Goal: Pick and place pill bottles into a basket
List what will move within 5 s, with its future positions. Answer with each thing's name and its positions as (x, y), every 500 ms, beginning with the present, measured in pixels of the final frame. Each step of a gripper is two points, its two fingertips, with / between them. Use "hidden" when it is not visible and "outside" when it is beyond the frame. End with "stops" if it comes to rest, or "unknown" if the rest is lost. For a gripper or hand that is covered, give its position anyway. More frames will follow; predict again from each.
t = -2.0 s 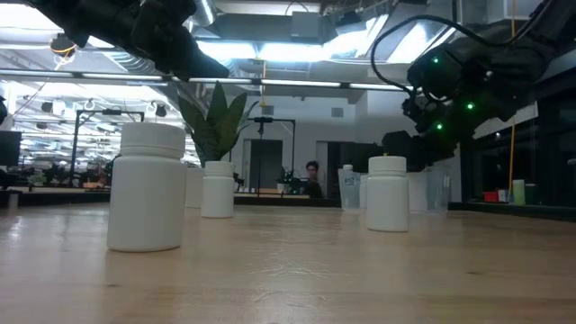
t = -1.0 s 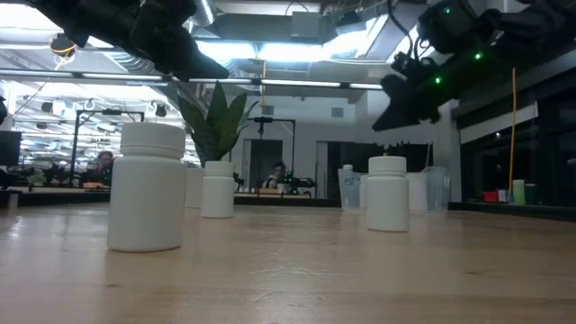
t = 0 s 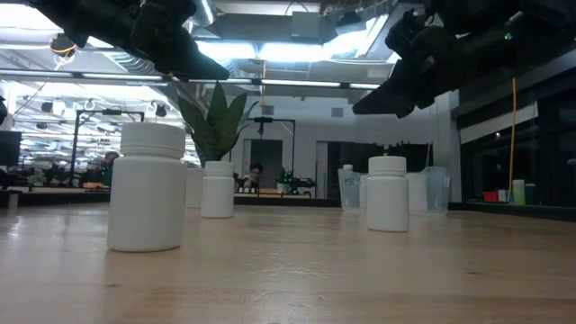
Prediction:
white pill bottle: (218, 190) (218, 190) (218, 190) (218, 190) (218, 190) (220, 190) (225, 190) (228, 187) (224, 155) (213, 97) (227, 72)
robot's left gripper: (227, 76)/(227, 75) (222, 92)/(215, 88) (195, 122)/(180, 115) (180, 161)/(169, 158) (192, 193)/(184, 195) (215, 212)/(212, 218) (227, 213)/(226, 218) (231, 210)/(231, 213) (236, 179)/(231, 177) (223, 125)/(216, 118) (234, 98)/(227, 92)
robot's right gripper: (353, 110)/(353, 110) (347, 98)/(347, 98) (350, 104)/(350, 104) (355, 114)/(354, 115) (363, 127)/(363, 128) (362, 125)/(362, 126) (362, 125)/(361, 125) (362, 125)/(361, 125) (361, 124)/(361, 125) (354, 111)/(354, 111) (343, 86)/(343, 87)

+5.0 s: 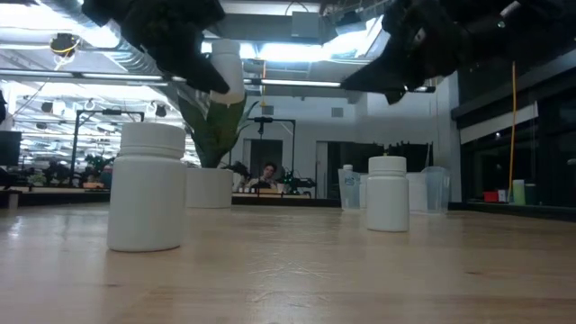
white pill bottle: (227, 72) (233, 70) (265, 69) (293, 71) (299, 72) (299, 72) (304, 73) (314, 74) (323, 76) (339, 103) (360, 128)
robot's left gripper: (234, 98)/(227, 92) (238, 90)/(231, 84) (269, 98)/(263, 94) (298, 99)/(294, 95) (301, 99)/(297, 96) (302, 98)/(297, 95) (304, 95)/(299, 92) (307, 92)/(301, 88) (290, 88)/(280, 81) (246, 91)/(241, 88) (242, 97)/(242, 97)
robot's right gripper: (343, 86)/(343, 87) (333, 59)/(331, 65) (334, 36)/(330, 54) (336, 33)/(330, 52) (300, 50)/(299, 62) (290, 50)/(290, 59) (296, 57)/(295, 64) (295, 58)/(295, 63) (306, 62)/(305, 67) (333, 86)/(334, 88) (354, 115)/(359, 116)

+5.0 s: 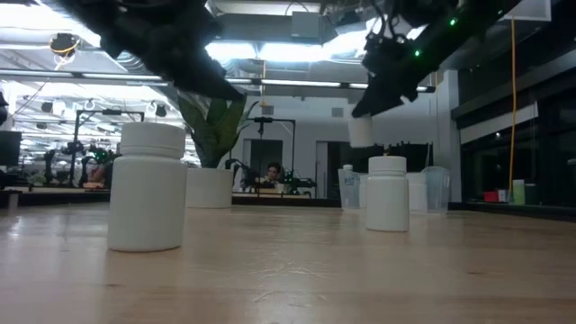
white pill bottle: (360, 128) (362, 149) (364, 168) (365, 180) (363, 188) stops
robot's right gripper: (354, 115)/(359, 116) (353, 139)/(361, 139) (356, 155)/(364, 155) (356, 167)/(364, 166) (352, 180)/(361, 179) (349, 181)/(363, 180) (342, 145)/(355, 146) (356, 115)/(359, 120) (396, 102)/(394, 104) (432, 89)/(432, 89) (433, 90)/(432, 90)

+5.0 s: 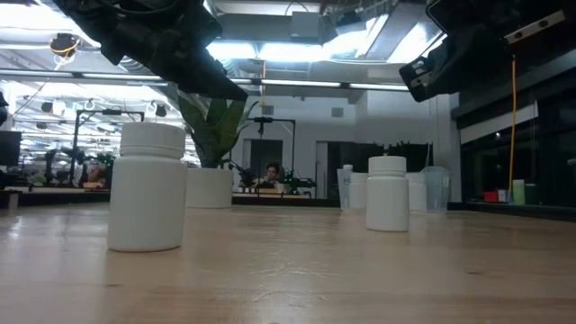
robot's right gripper: (433, 90)/(432, 90) (437, 92)/(437, 92) (434, 94)/(434, 94) (468, 81)/(468, 81) (427, 67)/(426, 67) (404, 73)/(399, 82) (407, 109)/(397, 124) (397, 146)/(388, 155) (390, 170)/(381, 173) (381, 177)/(376, 179) (380, 179)/(376, 178)

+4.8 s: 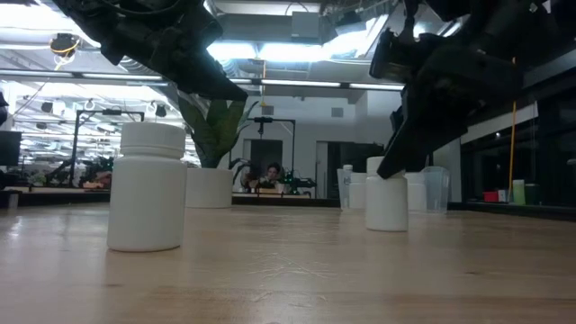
white pill bottle: (387, 193) (388, 177) (388, 160) (389, 144) (396, 127) (394, 129) (392, 137) (390, 148) (388, 158) (383, 172) (385, 190)
robot's right gripper: (380, 179)/(376, 179) (379, 173)/(374, 173) (374, 157)/(370, 159) (385, 132)/(382, 135) (394, 104)/(393, 107) (391, 116)/(391, 117) (388, 120)/(389, 121) (388, 124)/(391, 125) (388, 141)/(393, 142) (377, 162)/(382, 161) (376, 178)/(382, 177)

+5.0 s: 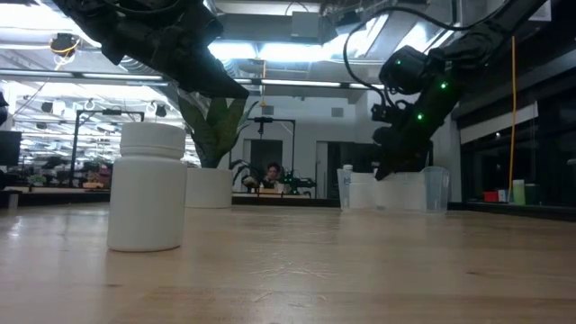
robot's left gripper: (247, 95)/(247, 95) (247, 95)/(247, 94) (247, 95)/(246, 94) (247, 95)/(246, 94) (247, 95)/(247, 94) (248, 93)/(247, 93) (248, 94)/(247, 93) (249, 92)/(244, 86) (245, 90)/(227, 80) (175, 134)/(138, 114) (150, 136)/(103, 115)
robot's right gripper: (376, 178)/(382, 177) (379, 180)/(385, 179) (378, 181)/(386, 178) (376, 158)/(384, 157) (385, 123)/(388, 125) (389, 116)/(389, 117) (386, 110)/(386, 110) stops

